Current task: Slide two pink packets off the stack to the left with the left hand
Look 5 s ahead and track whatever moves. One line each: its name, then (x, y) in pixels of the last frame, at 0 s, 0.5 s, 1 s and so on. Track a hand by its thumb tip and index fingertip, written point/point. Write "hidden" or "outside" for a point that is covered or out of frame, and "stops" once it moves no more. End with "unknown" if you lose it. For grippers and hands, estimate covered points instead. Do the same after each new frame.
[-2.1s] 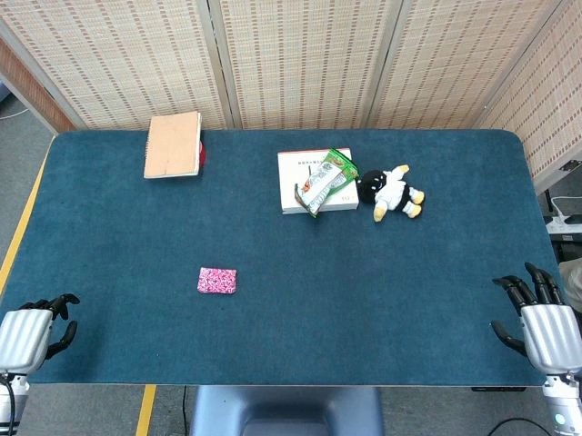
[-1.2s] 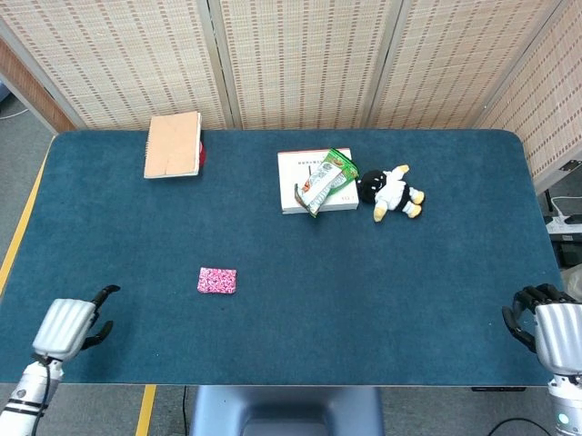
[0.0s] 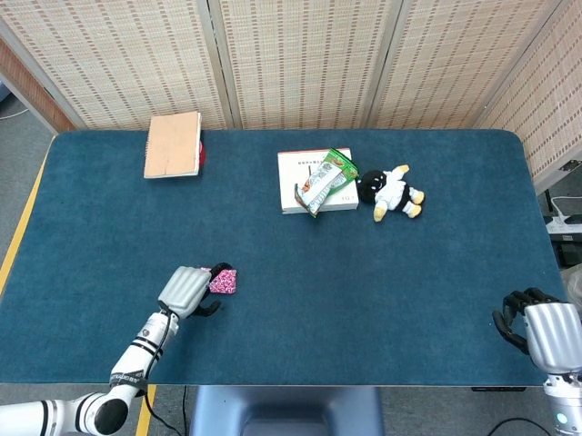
pink patterned packet: (217, 281) (217, 281) (217, 281) (217, 281) (217, 281) (217, 281) (217, 281) (216, 281) (208, 280) (181, 278) (158, 279)
left robot hand: (219, 302)/(232, 268) (230, 302)/(241, 270) (237, 300)/(247, 269) (234, 298)/(241, 271) (224, 295)/(229, 266) (219, 294)/(223, 264) (216, 294)/(219, 264) (215, 294)/(219, 266) (206, 294)/(211, 265) (180, 292)/(186, 263) (160, 292)/(165, 264)
right robot hand: (495, 312)/(507, 319) (492, 312)/(505, 319) (491, 313)/(503, 320) (489, 315)/(502, 322) (487, 316)/(501, 322) (486, 317)/(499, 323) (485, 318)/(498, 323) stops

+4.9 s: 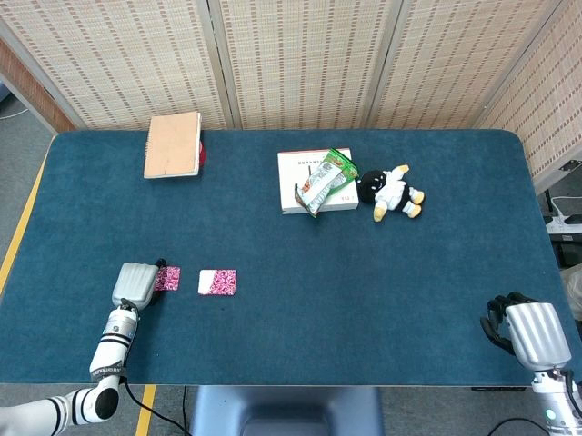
left robot hand: (160, 292)/(165, 263) (162, 293)/(168, 265) (165, 295)/(172, 261) (188, 299)/(198, 263) (209, 301)/(217, 266) (218, 302)/(225, 267) (220, 299)/(227, 267) (222, 297)/(228, 267) stops

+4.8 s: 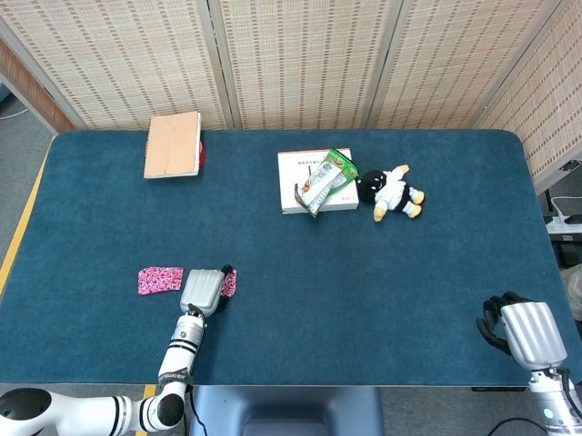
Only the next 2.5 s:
pink patterned packet: (217, 282) (216, 283) (182, 294) (152, 306) (139, 315) (141, 314)
left robot hand: (226, 297)/(232, 269) (226, 297)/(231, 270) (192, 307)/(197, 280) (162, 320)/(168, 292) (148, 330)/(153, 300) (148, 331)/(154, 297)

